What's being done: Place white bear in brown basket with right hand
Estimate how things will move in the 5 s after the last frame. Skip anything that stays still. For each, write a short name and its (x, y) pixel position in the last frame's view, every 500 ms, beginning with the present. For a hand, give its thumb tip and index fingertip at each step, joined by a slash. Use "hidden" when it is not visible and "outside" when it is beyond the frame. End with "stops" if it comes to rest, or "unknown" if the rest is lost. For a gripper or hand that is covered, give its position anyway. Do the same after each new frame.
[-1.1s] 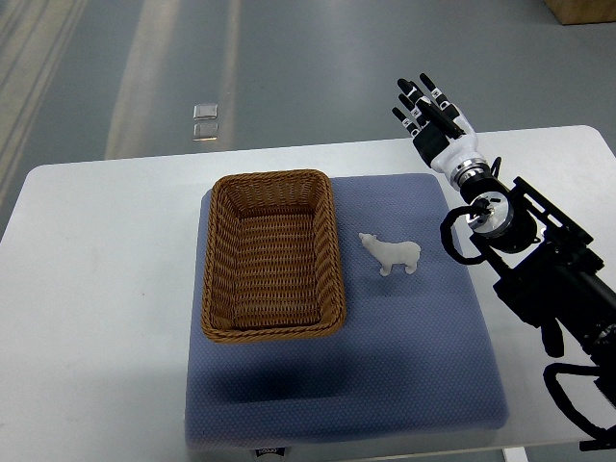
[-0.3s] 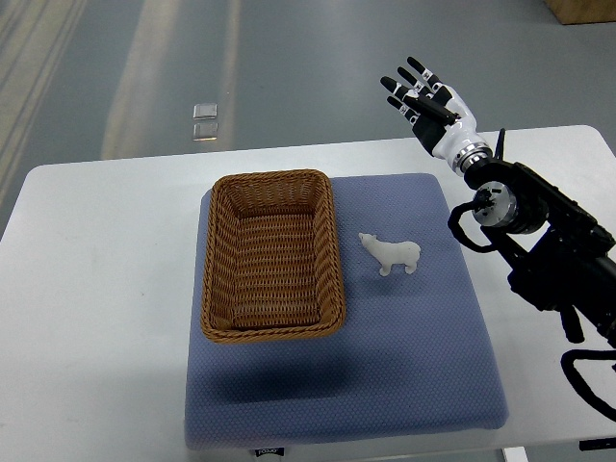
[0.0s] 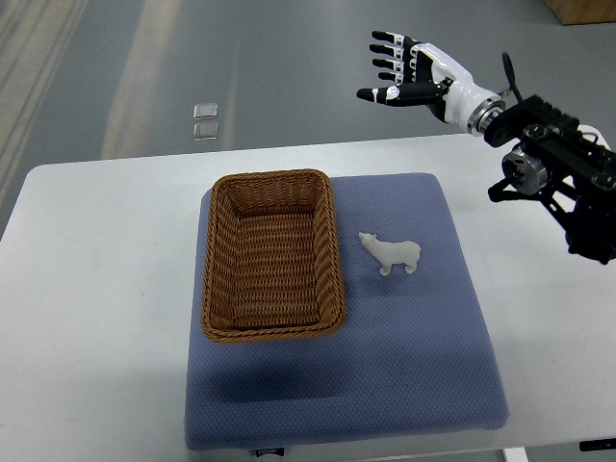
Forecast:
white toy bear: (392, 253) (392, 253) (392, 253) (392, 253) (391, 254) (391, 239) (399, 156) (337, 166) (263, 229) (269, 236) (270, 239)
right robot hand: (358, 93)/(373, 34) (396, 163)/(365, 107) (409, 212)/(373, 164) (403, 256)/(369, 212) (402, 271)/(376, 241) (397, 246)/(381, 230) (406, 164)/(388, 146) (344, 174)/(327, 154) (267, 237)/(253, 213) (291, 195)/(288, 165) (319, 125)/(331, 77)

